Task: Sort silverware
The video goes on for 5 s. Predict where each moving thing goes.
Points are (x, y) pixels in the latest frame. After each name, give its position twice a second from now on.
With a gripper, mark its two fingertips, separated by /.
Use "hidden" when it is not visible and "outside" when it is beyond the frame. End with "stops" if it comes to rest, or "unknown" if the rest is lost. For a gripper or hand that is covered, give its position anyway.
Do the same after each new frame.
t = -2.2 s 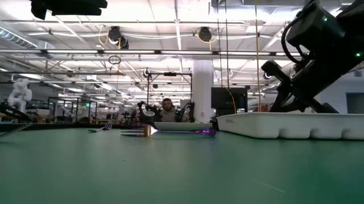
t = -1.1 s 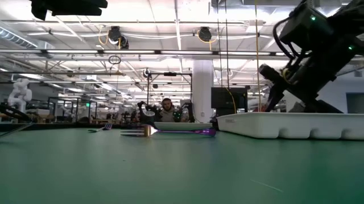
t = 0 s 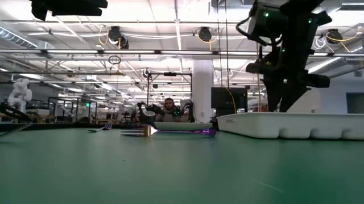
robot's right gripper: (271, 112)/(280, 113) (270, 127)/(276, 127) (270, 127)/(276, 127) (271, 133)/(277, 133) (272, 124)/(272, 124) (258, 101)/(258, 101) (262, 117)/(262, 117) (271, 125)/(271, 125) (269, 124)/(270, 125) (268, 121)/(275, 125) (228, 64)/(234, 70)

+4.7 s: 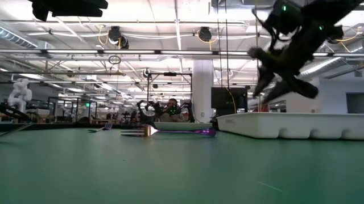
small iridescent fork: (101, 128) (101, 128) (101, 128) (101, 128) (101, 128) (101, 128) (102, 129) (145, 53) (171, 19) (180, 14) (179, 14)
robot's left gripper: (103, 13)/(107, 5) (103, 13)/(108, 6) (112, 29)/(117, 19) (110, 93)/(119, 92) (100, 117)/(109, 117) (97, 132)/(104, 133) (105, 129)/(105, 129) (152, 59)/(152, 59) (168, 22)/(168, 22) (180, 10)/(180, 10) (180, 13)/(180, 12)
robot's right gripper: (254, 101)/(262, 106) (213, 59)/(218, 65) (166, 74)/(170, 79) (161, 84)/(165, 87) (165, 87)/(168, 90) (164, 82)/(167, 86) (165, 73)/(169, 79) (206, 41)/(209, 47) (208, 8)/(209, 18) (186, 13)/(190, 22) (178, 13)/(182, 21)

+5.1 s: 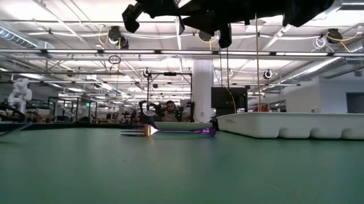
small iridescent fork: (179, 14) (183, 16) (195, 9) (234, 39) (265, 67) (272, 104) hidden hidden hidden hidden hidden
robot's left gripper: (179, 11)/(179, 11) (182, 10)/(182, 10) (169, 10)/(180, 2) (139, 39)/(148, 33) (132, 46)/(140, 42) (132, 45)/(140, 42) (133, 45)/(140, 42) stops
robot's right gripper: (177, 13)/(181, 20) (180, 31)/(180, 31) (191, 23)/(191, 23) (240, 54)/(240, 54) (269, 68)/(269, 68) (273, 101)/(273, 101) (280, 118)/(280, 118) (276, 116)/(280, 119) (271, 104)/(280, 113) (284, 108)/(293, 114) (260, 61)/(266, 67)

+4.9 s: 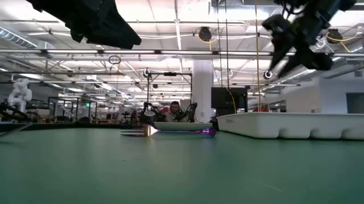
iridescent blue fork: (11, 131) (11, 131) (11, 131) (11, 131) (11, 131) (11, 132) (69, 92) (141, 43) (162, 32) (166, 37) (166, 40)
robot's left gripper: (133, 46)/(141, 42) (122, 45)/(116, 28) (25, 62)/(12, 44) outside outside outside (55, 93)/(55, 93) (148, 37)/(149, 36) (166, 29)/(167, 28) (169, 34)/(170, 33) (173, 39)/(174, 38)
robot's right gripper: (271, 74)/(278, 79) (234, 37)/(237, 46) (207, 21)/(207, 33) (203, 32)/(202, 43) (203, 32)/(202, 43) (203, 32)/(202, 43) (201, 34)/(200, 43) (182, 15)/(185, 26) (176, 3)/(180, 17) (175, 1)/(180, 17) (162, 12)/(170, 24)

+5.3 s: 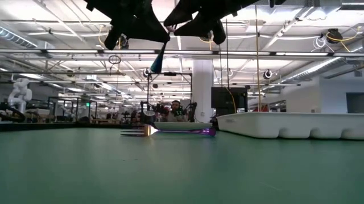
iridescent blue fork: (165, 41) (166, 41) (171, 40) (205, 40) (248, 60) (263, 85) hidden hidden hidden hidden hidden
robot's left gripper: (168, 40)/(169, 39) (168, 40)/(169, 39) (167, 39)/(169, 38) (141, 30)/(149, 20) (115, 30)/(122, 19) (112, 42)/(120, 32) (114, 43)/(122, 32) (114, 42)/(122, 32) (114, 42)/(122, 32) (128, 50)/(134, 44) (149, 80)/(153, 77)
robot's right gripper: (165, 24)/(174, 33) (164, 21)/(164, 22) (168, 19)/(168, 19) (194, 23)/(194, 23) (235, 44)/(235, 44) (257, 99)/(257, 99) (260, 117)/(260, 117) (260, 119)/(261, 119) (252, 108)/(257, 112) (234, 68)/(237, 74) (207, 61)/(209, 67)

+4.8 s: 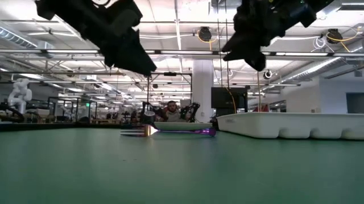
iridescent purple fork: (168, 131) (168, 131) (168, 131) (168, 123) (169, 84) (173, 65) (173, 57) (170, 52) (168, 49) (169, 55) (183, 31)
robot's left gripper: (151, 71)/(156, 67) (138, 90)/(143, 86) (133, 82)/(137, 78) (133, 81)/(138, 78) (123, 76)/(133, 66) (137, 53)/(146, 33) (147, 51)/(154, 31) (149, 56)/(156, 37) (153, 50)/(155, 44) (154, 49)/(154, 49) (162, 40)/(162, 40)
robot's right gripper: (222, 52)/(224, 59) (192, 100)/(194, 104) (188, 133)/(188, 133) (189, 137)/(189, 137) (186, 110)/(187, 110) (190, 67)/(190, 67) (193, 64)/(193, 64) (193, 54)/(193, 54) (193, 55)/(193, 55) (192, 57)/(192, 47) outside/(210, 8)

